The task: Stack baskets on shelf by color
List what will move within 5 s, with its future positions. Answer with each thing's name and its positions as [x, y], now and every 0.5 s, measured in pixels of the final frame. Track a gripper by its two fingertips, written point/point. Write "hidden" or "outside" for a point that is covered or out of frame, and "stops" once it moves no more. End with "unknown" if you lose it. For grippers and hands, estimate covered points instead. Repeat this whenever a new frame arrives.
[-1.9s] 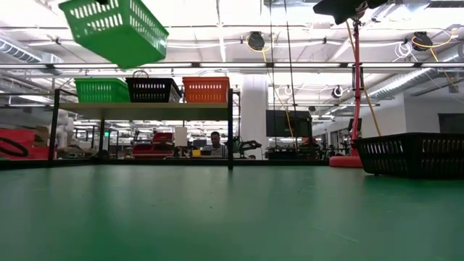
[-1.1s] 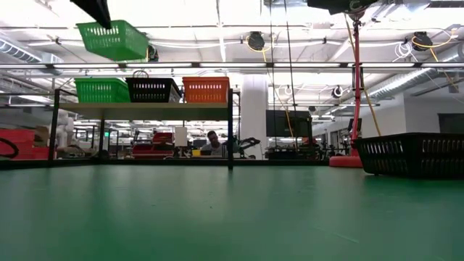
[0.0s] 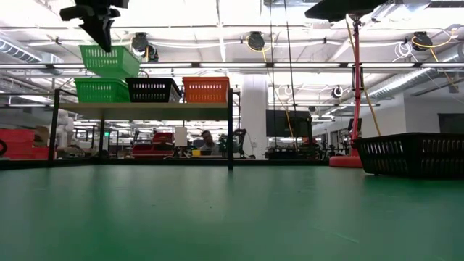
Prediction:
green plastic basket: [109, 63] [102, 80] [101, 87] stops
black plastic basket: [415, 155] [415, 155] [415, 155] [415, 155] [415, 155] [415, 155] [415, 155] [414, 155] [392, 149] [336, 111] [267, 41]
robot's left gripper: [110, 52]/[110, 52] [106, 72]/[106, 73] [105, 75]/[102, 76] [109, 66]/[104, 69] [129, 43]/[129, 42] [150, 53]/[150, 52] [155, 39]/[154, 37] [153, 36]/[152, 34] [153, 36]/[152, 34] [153, 36]/[152, 34] [150, 39]/[147, 36]
robot's right gripper: [317, 6]/[307, 12] [317, 6]/[307, 11] [317, 6]/[307, 12] [317, 6]/[307, 12] [314, 37]/[309, 46] [355, 73]/[350, 82] [371, 93]/[375, 101] [375, 129]/[382, 133] [382, 136]/[382, 136] [335, 74]/[335, 74] outside

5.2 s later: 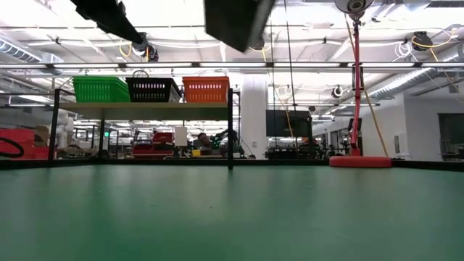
black plastic basket: [239, 13] [190, 0] [181, 15] [172, 35] [162, 61] [158, 75] [157, 81] [155, 87] stops
robot's left gripper: [144, 43]/[142, 40] [118, 37]/[115, 34] [112, 46]/[109, 44] [106, 47]/[104, 45] [108, 50]/[106, 48] [108, 50]/[106, 48] [108, 49]/[107, 48] [134, 59]/[135, 60] [144, 90]/[145, 93] [144, 95]/[147, 97] [142, 95]/[144, 98]
robot's right gripper: outside outside outside [174, 22]/[174, 23] [162, 57]/[162, 57] [162, 62]/[163, 62] [160, 57]/[163, 57] [199, 36]/[200, 38] [233, 47]/[232, 48] [276, 39]/[275, 41] [281, 40]/[280, 41]

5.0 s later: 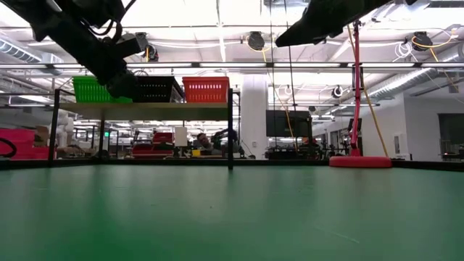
orange plastic basket: hidden hidden hidden hidden hidden hidden hidden [414, 123] [408, 136] [395, 122] [383, 120]
robot's left gripper: [142, 95]/[144, 98] [148, 69]/[150, 70] [155, 40]/[155, 39] outside outside outside outside [324, 40]/[310, 51] [353, 85]/[339, 102] [343, 107]/[336, 114] [327, 116]/[326, 116]
robot's right gripper: [281, 40]/[280, 41] [295, 43]/[293, 45] [394, 27]/[387, 35] outside outside outside [394, 77]/[393, 77] [375, 122]/[374, 122] [363, 115]/[362, 116] [351, 104]/[350, 105] [332, 36]/[319, 46]

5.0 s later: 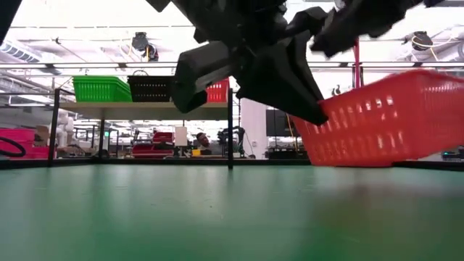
orange plastic basket: [383, 120] [286, 28] [248, 29] [217, 35] [209, 60] [204, 76] [205, 83] [204, 86] stops
robot's left gripper: [327, 116]/[326, 116] [260, 29]/[260, 30] outside [207, 27]/[207, 27] [202, 52]/[202, 53] [198, 67]/[197, 67] [198, 74]/[197, 75] [199, 61]/[198, 64] [189, 32]/[190, 31] [188, 49]/[188, 49] [183, 51]/[182, 51]
robot's right gripper: [332, 36]/[319, 46] outside outside outside outside outside outside outside [340, 9]/[340, 10] [331, 51]/[331, 51] [332, 75]/[332, 75]

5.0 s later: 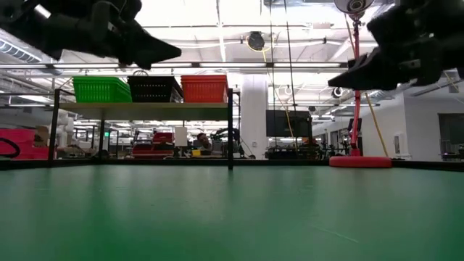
robot's left gripper: [183, 51]/[182, 51] [160, 65]/[160, 65] [154, 74]/[154, 74] [151, 67]/[151, 66] [142, 58]/[142, 58] [139, 54]/[139, 53] [131, 58]/[130, 58] [120, 61]/[119, 61] [110, 44]/[109, 44] [114, 67]/[113, 66] [114, 67]/[113, 66]
robot's right gripper: [332, 75]/[332, 75] [333, 83]/[332, 83] [340, 65]/[340, 65] [353, 63]/[353, 63] [361, 56]/[361, 56] [363, 68]/[363, 68] stops

